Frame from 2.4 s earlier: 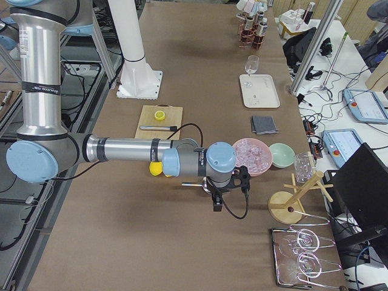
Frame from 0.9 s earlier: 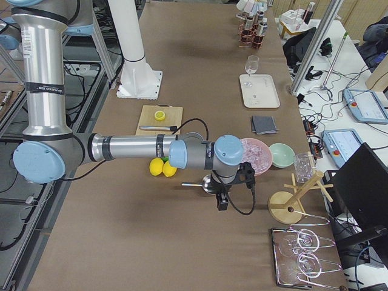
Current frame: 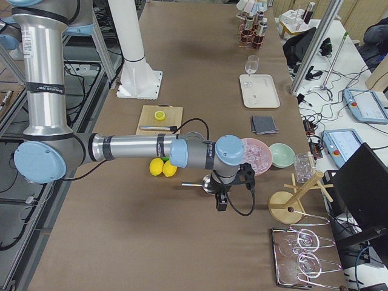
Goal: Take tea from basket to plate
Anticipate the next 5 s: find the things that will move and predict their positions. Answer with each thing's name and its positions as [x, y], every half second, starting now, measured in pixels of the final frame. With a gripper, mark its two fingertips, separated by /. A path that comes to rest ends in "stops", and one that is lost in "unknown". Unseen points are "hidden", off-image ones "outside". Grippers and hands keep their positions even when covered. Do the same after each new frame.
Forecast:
robot's left gripper: outside outside outside outside outside outside outside outside [252, 1]/[264, 1] stops
robot's right gripper: [216, 185]/[219, 207] [215, 185]/[218, 207] [214, 186]/[216, 208] [212, 190]/[214, 212] stops

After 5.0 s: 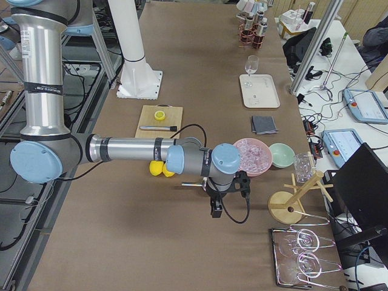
copper wire basket: [250, 33] [250, 33] [248, 28] [246, 23] [240, 21] [229, 23] [218, 27] [215, 32] [212, 37] [210, 43] [209, 48]
tea bottle with white cap: [259, 34] [259, 34] [256, 30] [254, 25] [247, 23] [234, 26] [222, 30] [219, 35] [216, 41] [214, 47] [211, 53]
second tea bottle with white cap: [247, 29] [247, 29] [245, 25] [242, 19] [236, 17] [225, 18] [215, 20] [212, 25] [209, 31] [207, 37] [206, 43]
third tea bottle with white cap: [258, 26] [258, 26] [256, 22] [254, 17] [249, 15] [240, 16] [232, 20] [230, 26] [227, 32] [226, 37] [225, 42]
robot's left gripper: [254, 1]/[263, 1] [255, 1]/[261, 1] outside outside outside outside outside outside [224, 3]/[227, 2] [223, 8]/[226, 7] [220, 13]/[223, 12]

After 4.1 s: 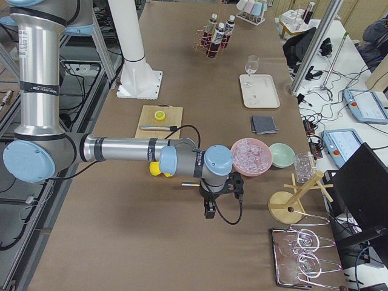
copper wire basket: [212, 38] [210, 44] [209, 49] [208, 54] [208, 58] [203, 61] [202, 65] [201, 70] [200, 75] [198, 76] [196, 78]
tea bottle with white cap: [216, 41] [213, 47] [211, 54] [210, 59] [213, 63] [210, 65] [210, 69] [210, 72] [210, 76] [208, 78] [206, 80]
second tea bottle with white cap: [209, 32] [207, 38] [206, 44] [205, 49] [204, 53] [199, 55] [197, 60] [195, 65] [193, 69] [191, 71] [190, 72]
third tea bottle with white cap: [227, 33] [226, 38] [225, 43] [223, 47] [223, 50] [216, 52] [213, 55] [209, 58] [206, 61] [204, 63] [202, 65]
robot's left gripper: [224, 4]/[227, 3] [223, 8]/[226, 8] [218, 14]/[221, 13] [213, 23]/[216, 22] [213, 26]/[216, 25] [211, 27]/[215, 27] [209, 29]/[213, 29] [205, 34]/[209, 34] [201, 38]/[205, 38] [201, 39]/[205, 39] [198, 41]/[202, 41]
robot's right gripper: [206, 192]/[207, 214] [205, 192]/[207, 214] [206, 192]/[207, 214] [205, 193]/[208, 214] [205, 193]/[209, 215] [207, 193]/[211, 215] [210, 189]/[215, 210] [210, 189]/[215, 211] [209, 188]/[213, 210] [206, 187]/[211, 208] [208, 175]/[212, 196]

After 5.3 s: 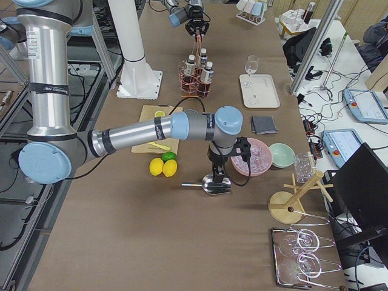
robot's right gripper: [212, 161]/[215, 181] [219, 135]/[220, 153] [223, 109]/[222, 126] [224, 86]/[220, 100] [223, 72]/[218, 84] [215, 64]/[210, 74] [212, 63]/[208, 71] [210, 64]/[206, 72] [207, 67]/[205, 72] stops

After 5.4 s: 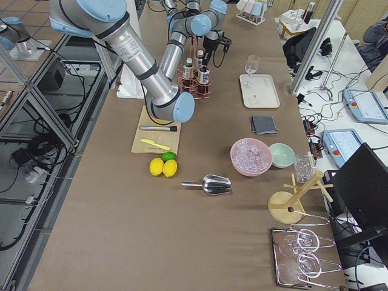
copper wire basket: [193, 81] [192, 80] [193, 80] [195, 81] [195, 81] [194, 81] [195, 79] [196, 77] [203, 68] [211, 58] [214, 53]
tea bottle with white cap: [203, 81] [201, 78] [202, 73] [206, 68] [210, 63] [221, 63] [237, 73] [252, 84] [257, 87] [262, 90] [262, 89]
second tea bottle with white cap: [187, 76] [186, 75] [187, 75] [187, 76] [188, 76] [187, 76] [188, 74] [190, 72] [197, 62] [204, 53] [207, 48]
third tea bottle with white cap: [199, 68] [199, 67] [199, 67] [199, 68] [199, 68] [199, 68] [201, 67] [203, 64] [211, 56] [220, 47] [224, 44]
robot's left gripper: [194, 46]/[197, 46] [193, 46]/[197, 46] [193, 46]/[197, 46] [193, 45]/[197, 45] [193, 45]/[197, 45] [193, 46]/[197, 46] [193, 46]/[197, 45] [195, 42]/[199, 41] [203, 32]/[207, 32] [208, 22]/[211, 21] [209, 21]/[212, 20]
robot's right gripper: [205, 67]/[204, 70] [200, 64]/[199, 67] [201, 61]/[200, 64] [206, 55]/[204, 58] [211, 48]/[209, 52] [223, 47]/[222, 50] [243, 58]/[242, 62] [255, 69]/[256, 73] [261, 72]/[262, 76] [265, 76]/[266, 79] [265, 73]/[266, 77]

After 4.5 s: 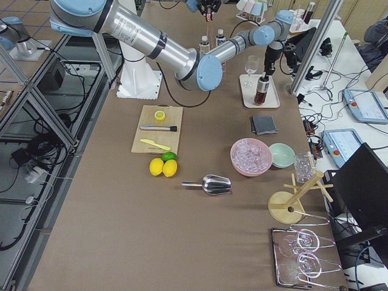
copper wire basket: [210, 58] [214, 53] [217, 48] [223, 42] [233, 35] [242, 29] [245, 27] stops
second tea bottle with white cap: [204, 53] [207, 48] [210, 43] [216, 37] [226, 32] [235, 26] [238, 24] stops
third tea bottle with white cap: [219, 47] [224, 44] [228, 41] [234, 36] [242, 30] [249, 24] stops
robot's left gripper: [208, 22]/[211, 22] [209, 21]/[212, 20] [216, 15]/[219, 14] [228, 7]/[231, 6] outside outside outside outside outside stops
robot's right gripper: [265, 75]/[266, 79] [265, 73]/[266, 77] [264, 73]/[265, 77] [264, 75]/[265, 78] [263, 69]/[266, 78] [253, 70]/[256, 80] [235, 96]/[238, 108] [226, 129]/[228, 144] [223, 164]/[224, 184] [220, 171]/[221, 193] [217, 185]/[217, 206]

